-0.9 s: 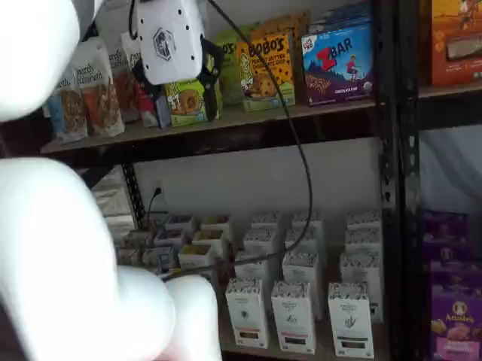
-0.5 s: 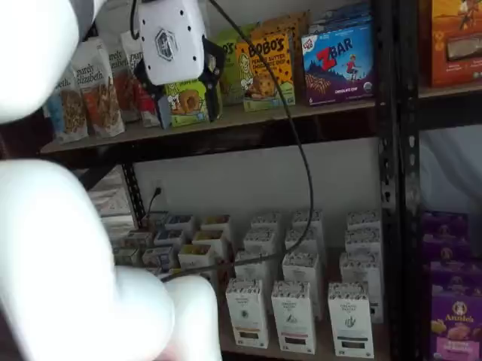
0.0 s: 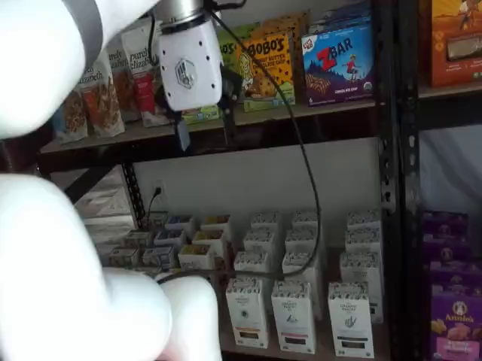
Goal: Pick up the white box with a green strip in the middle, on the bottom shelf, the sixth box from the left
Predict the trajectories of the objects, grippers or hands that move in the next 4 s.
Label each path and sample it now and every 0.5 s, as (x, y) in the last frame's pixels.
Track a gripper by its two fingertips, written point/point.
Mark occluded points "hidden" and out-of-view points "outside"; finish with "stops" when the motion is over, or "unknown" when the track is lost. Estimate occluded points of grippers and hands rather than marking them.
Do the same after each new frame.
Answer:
gripper: (185, 141)/(228, 135) (206, 182)/(247, 179) (221, 209)/(259, 208) (236, 233)/(273, 230) (242, 267)/(278, 266) (248, 289)/(283, 289) (249, 305)/(283, 306) (258, 311)/(290, 311) (276, 307)/(308, 307)

